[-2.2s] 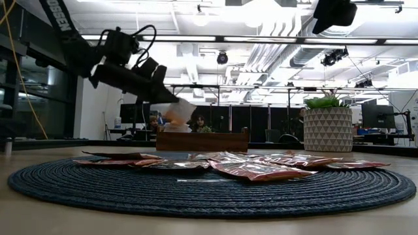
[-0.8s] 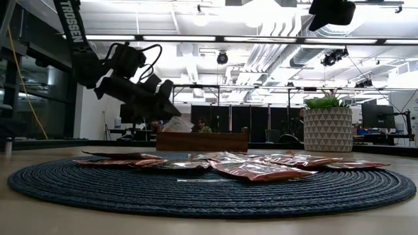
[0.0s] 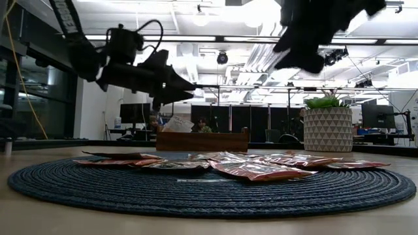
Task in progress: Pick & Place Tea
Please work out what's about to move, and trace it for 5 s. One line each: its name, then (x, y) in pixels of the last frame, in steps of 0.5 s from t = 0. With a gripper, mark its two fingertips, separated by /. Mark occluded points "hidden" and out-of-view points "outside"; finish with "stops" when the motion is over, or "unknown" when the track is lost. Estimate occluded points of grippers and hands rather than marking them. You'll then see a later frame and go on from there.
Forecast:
robot's left gripper: (195, 95)/(197, 87) (188, 93)/(190, 89) (132, 124)/(132, 121) (83, 121)/(81, 118) (88, 133)/(85, 131) (87, 154)/(89, 150) (81, 159)/(93, 144) (102, 151)/(116, 134) (93, 159)/(107, 142) (97, 153)/(112, 134) (99, 150)/(107, 139)
robot's right gripper: (271, 53)/(273, 69) (258, 61)/(254, 79) (193, 87)/(191, 104) (147, 122)/(150, 135) (143, 141)/(148, 153) (143, 145)/(149, 158) (143, 146)/(148, 158) (143, 146)/(148, 158) (144, 146)/(148, 158) (144, 146)/(148, 158) (139, 141)/(143, 153)

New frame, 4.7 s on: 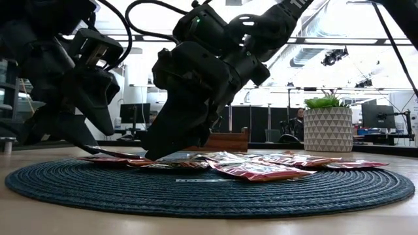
brown tea packet: (118, 153) (118, 151) (124, 149) (152, 121) (172, 83) (185, 77) (195, 95) (202, 115) (201, 122) stops
robot's left gripper: (97, 152)/(110, 136) (100, 148)/(105, 142) (110, 143)/(110, 143) (133, 110)/(133, 110) (158, 76)/(158, 76) (174, 66)/(174, 66) (192, 85)/(192, 85) (201, 105)/(201, 105) (195, 114)/(195, 114) stops
robot's right gripper: (143, 145)/(147, 156) (137, 139)/(141, 151) (140, 133)/(144, 148) (170, 75)/(171, 91) (237, 48)/(236, 59) (271, 61)/(270, 69) (291, 64)/(289, 72) (291, 66)/(289, 74) (286, 65)/(285, 73) (282, 65)/(282, 72) (282, 65)/(282, 73)

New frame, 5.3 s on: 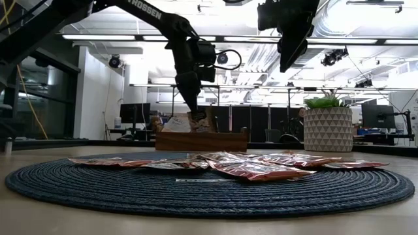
orange-red Ahmad tea packet: (113, 162) (113, 162) (113, 162) (113, 162) (113, 162) (113, 162) (113, 162) (113, 162) (123, 160) (124, 153) (129, 153)
robot's left gripper: (196, 113)/(196, 113) (196, 114)/(196, 113) (198, 105)/(197, 104) (191, 85)/(189, 84) (138, 106)/(135, 104) (81, 122)/(74, 120) (69, 129)/(60, 125) (70, 144)/(60, 140) (72, 160)/(64, 157) (93, 145)/(90, 138) (107, 148)/(110, 139)
robot's right gripper: (282, 65)/(282, 73) (282, 64)/(282, 72) (282, 67)/(281, 76) (279, 83)/(279, 95) (241, 59)/(241, 76) (173, 72)/(177, 89) (136, 107)/(146, 125) (122, 130)/(136, 146) (138, 150)/(150, 162) (140, 153)/(152, 167) (139, 154)/(151, 167)

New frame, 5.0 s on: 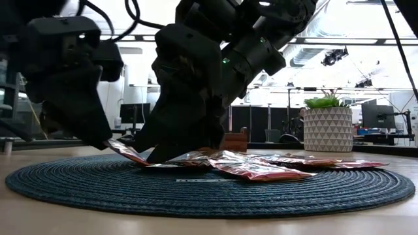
orange-red Ahmad tea packet: (129, 153) (134, 148) (133, 145) (132, 142) (129, 144) (136, 139) (149, 124) (159, 106) (167, 103) (172, 103) (193, 113)
pink-red Ahmad tea packet: (287, 157) (287, 157) (291, 157) (296, 158) (297, 158) (299, 158) stops
round blue placemat: (210, 180) (210, 180) (212, 184) (215, 188) (216, 189) (219, 188) stops
robot's left gripper: (107, 148)/(110, 139) (119, 142)/(124, 130) (126, 137)/(131, 123) (124, 137)/(130, 123) (122, 132)/(122, 131) (124, 131)/(124, 131) (159, 88)/(159, 88) (155, 90)/(155, 90) (162, 85)/(162, 85) (165, 86)/(165, 86) (167, 90)/(164, 84)
robot's right gripper: (139, 154)/(151, 167) (141, 156)/(153, 168) (144, 160)/(154, 171) (146, 164)/(154, 174) (144, 164)/(154, 173) (151, 142)/(160, 153) (158, 66)/(161, 87) (174, 64)/(173, 88) (173, 69)/(173, 77) (174, 75)/(174, 75) (192, 98)/(192, 98)

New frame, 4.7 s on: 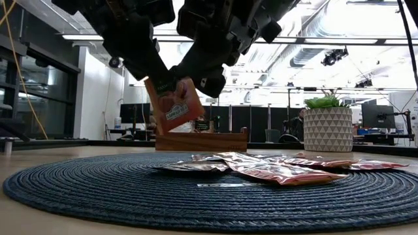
orange-red Ahmad tea packet: (174, 103) (206, 119) (231, 93) (226, 104) (227, 113) (229, 121) (229, 132) (229, 136) stops
robot's left gripper: (173, 80)/(172, 79) (156, 87)/(152, 82) (153, 80)/(153, 76) (173, 71)/(175, 61) (176, 67)/(179, 55) (176, 67)/(180, 55) (176, 67)/(180, 54) (183, 65)/(186, 52) (201, 80)/(201, 63) (203, 89)/(201, 73) (203, 90)/(200, 75)
robot's right gripper: (175, 75)/(175, 75) (208, 100)/(208, 100) (236, 84)/(236, 84) (233, 96)/(233, 96) (232, 108)/(232, 108) (234, 112)/(234, 112) (235, 111)/(236, 113) (245, 94)/(244, 98) (276, 119)/(273, 125) (315, 132)/(307, 140) (306, 138)/(304, 147)

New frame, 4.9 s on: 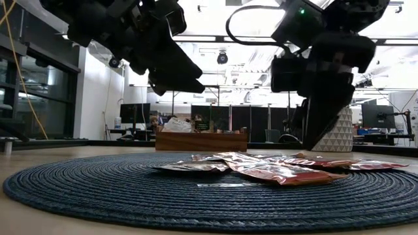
pink-red Ahmad tea packet: (300, 157) (300, 157) (297, 155) (294, 153) (291, 153) (287, 159) (279, 127) (258, 90) (241, 92) (237, 105) (234, 119)
round blue placemat: (221, 187) (221, 187) (218, 186) (215, 186) (212, 185) stops
robot's right gripper: (307, 140)/(304, 148) (298, 129)/(302, 149) (288, 126)/(301, 149) (294, 145)/(311, 165) (286, 148)/(298, 162) (288, 155)/(288, 156) (275, 118)/(275, 118) (259, 70)/(259, 70) (246, 74)/(246, 74) (238, 95)/(238, 95) (239, 110)/(239, 110)

